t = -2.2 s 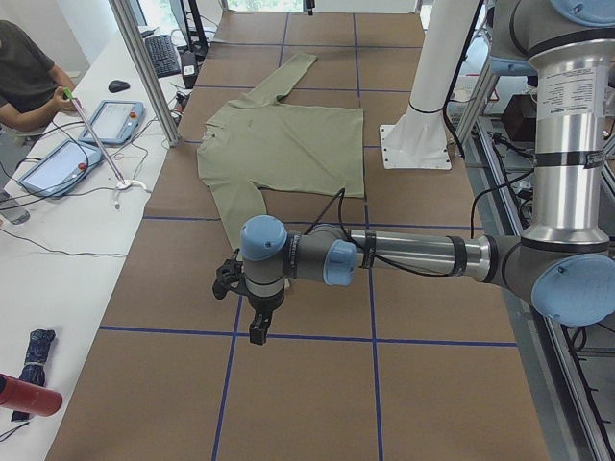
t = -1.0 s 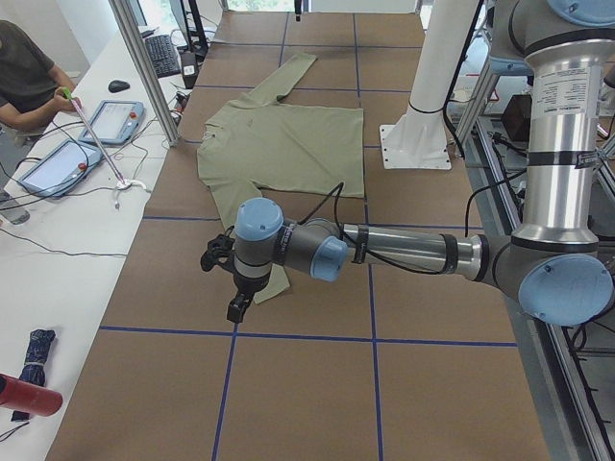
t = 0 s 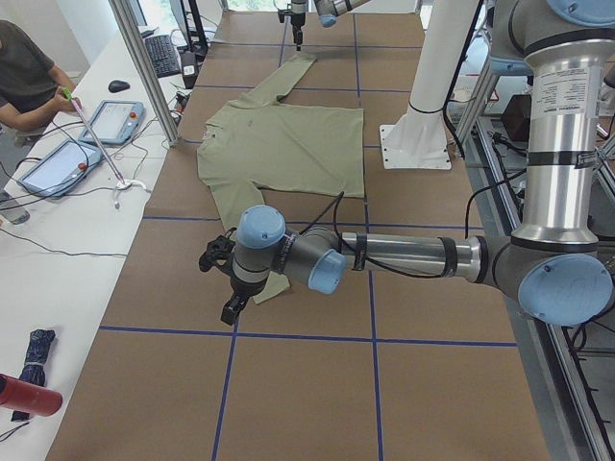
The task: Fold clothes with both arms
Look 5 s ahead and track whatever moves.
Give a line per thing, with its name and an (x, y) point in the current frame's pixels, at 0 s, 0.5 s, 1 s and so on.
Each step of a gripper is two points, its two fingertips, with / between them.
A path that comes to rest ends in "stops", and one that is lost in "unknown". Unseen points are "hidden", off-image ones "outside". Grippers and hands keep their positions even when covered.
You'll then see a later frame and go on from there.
robot's right gripper: (299, 52)/(297, 45) (303, 55)/(301, 47) (307, 57)/(305, 49) (308, 59)/(306, 51) (308, 59)/(307, 53) (307, 58)/(307, 57) (306, 57)/(306, 57) (288, 55)/(288, 55) (262, 62)/(262, 62) (252, 95)/(252, 95) (261, 134)/(261, 134)

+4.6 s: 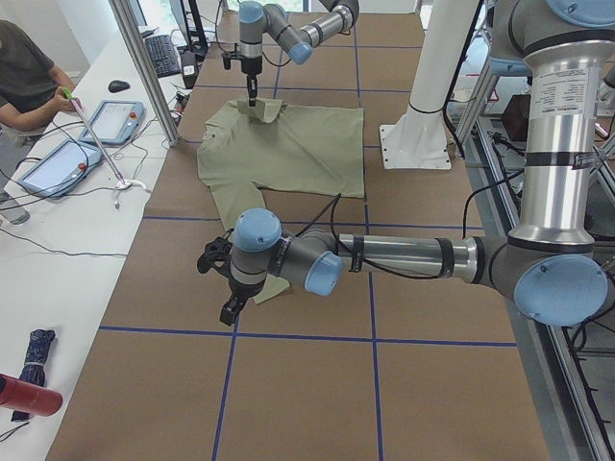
robot's left gripper: (231, 319)/(251, 291) (232, 320)/(251, 292) (232, 321)/(251, 293) (232, 323)/(251, 295) (229, 323)/(249, 294) (228, 312)/(242, 282) (246, 298)/(252, 269) (263, 293)/(262, 266) (270, 301)/(266, 275) (274, 303)/(271, 278) (276, 302)/(273, 280)
robot's right gripper: (253, 109)/(253, 108) (264, 140)/(264, 140) (264, 149)/(264, 148) (262, 150)/(262, 150) (268, 158)/(265, 151) (267, 153)/(266, 142) (265, 120)/(267, 108) (268, 87)/(270, 75) (277, 74)/(277, 61) stops

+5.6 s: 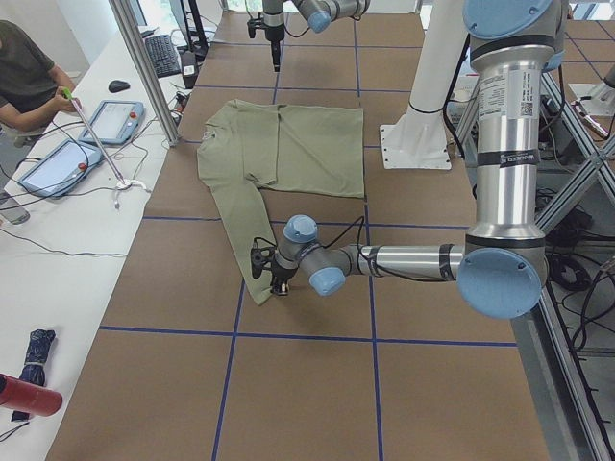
olive green long-sleeve shirt: (274, 158) (274, 156) (275, 155) (276, 154) (279, 148) stops
robot's left gripper: (274, 292)/(273, 286) (273, 272)/(273, 271) (262, 218)/(262, 217) (242, 153)/(242, 153) (250, 91)/(250, 91) (261, 92)/(261, 91) (272, 93)/(272, 91) (274, 103)/(269, 87) (270, 125)/(268, 106) (282, 158)/(286, 139) (297, 180)/(300, 159)
robot's right gripper: (278, 72)/(278, 60) (280, 71)/(279, 59) (286, 66)/(286, 54) (293, 58)/(292, 47) (293, 50)/(292, 39) (293, 49)/(292, 39) (292, 49)/(291, 39) (292, 51)/(291, 41) (298, 67)/(299, 58) (325, 92)/(326, 83) (352, 105)/(353, 95)

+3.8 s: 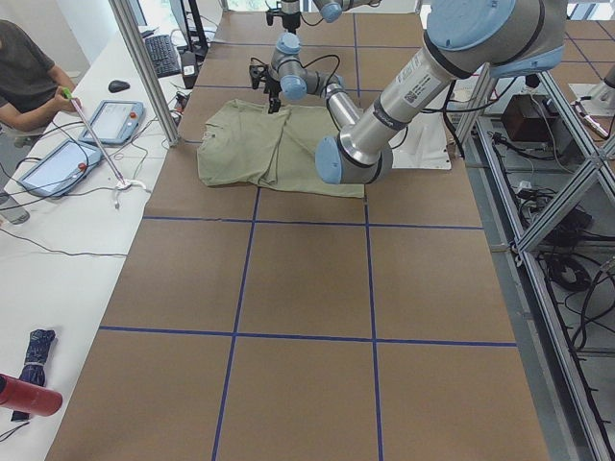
robot's left gripper: (271, 114)/(267, 95) (276, 148)/(279, 129) (293, 174)/(297, 154) (300, 181)/(303, 161) (303, 179)/(306, 158) (303, 178)/(306, 157) (303, 178)/(307, 157) (304, 178)/(307, 157) (303, 177)/(307, 157) (303, 177)/(307, 156) (321, 182)/(320, 161)
robot's right gripper: (294, 60)/(294, 50) (314, 85)/(315, 76) (345, 101)/(346, 92) (358, 109)/(358, 98) (361, 113)/(361, 102) (361, 114)/(361, 105) (360, 114)/(360, 105) (360, 114)/(360, 106) (360, 114)/(360, 110) (360, 111)/(360, 111) (360, 106)/(360, 106)

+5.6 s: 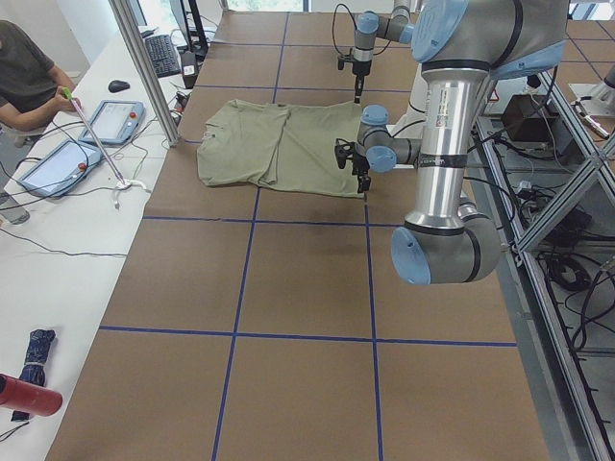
olive green long-sleeve shirt: (281, 147) (281, 147) (281, 147) (281, 146) (281, 144) (286, 142) (299, 140) (305, 143) (290, 145) (284, 146) (280, 148)
robot's left gripper: (359, 192)/(354, 175) (360, 199)/(355, 184) (360, 200)/(355, 186) (359, 197)/(356, 190) (358, 190)/(357, 190) (366, 174)/(366, 174) (400, 155)/(400, 155) (378, 149)/(378, 149) (315, 144)/(315, 144) (263, 158)/(263, 158) (245, 177)/(245, 176)
robot's right gripper: (357, 103)/(357, 103) (356, 103)/(356, 102) (355, 102)/(355, 101) (354, 101)/(354, 101) (354, 101)/(354, 100) (359, 89)/(359, 89) (379, 72)/(379, 72) (362, 71)/(362, 71) (317, 70)/(317, 70) (272, 82)/(272, 82) (261, 92)/(261, 92)

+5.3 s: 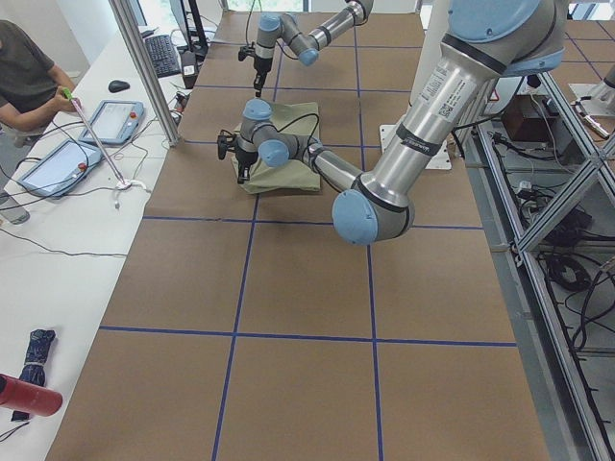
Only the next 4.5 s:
olive green long-sleeve shirt: (278, 149) (278, 149) (278, 149) (278, 149) (278, 148) (279, 147) (286, 143) (313, 131) (331, 124) (334, 123)
robot's left gripper: (240, 183)/(240, 183) (239, 182)/(239, 181) (241, 175)/(241, 160) (251, 157)/(250, 138) (253, 155)/(253, 136) (254, 155)/(253, 136) (254, 153)/(253, 134) (265, 146)/(265, 127) (286, 144)/(287, 125) (325, 151)/(323, 132)
robot's right gripper: (258, 97)/(259, 97) (256, 99)/(256, 99) (270, 96)/(273, 91) (300, 105)/(303, 98) (307, 111)/(310, 103) (312, 107)/(313, 105) (325, 97)/(325, 97) (363, 89)/(363, 89) (401, 93)/(401, 93) (385, 95)/(386, 88)

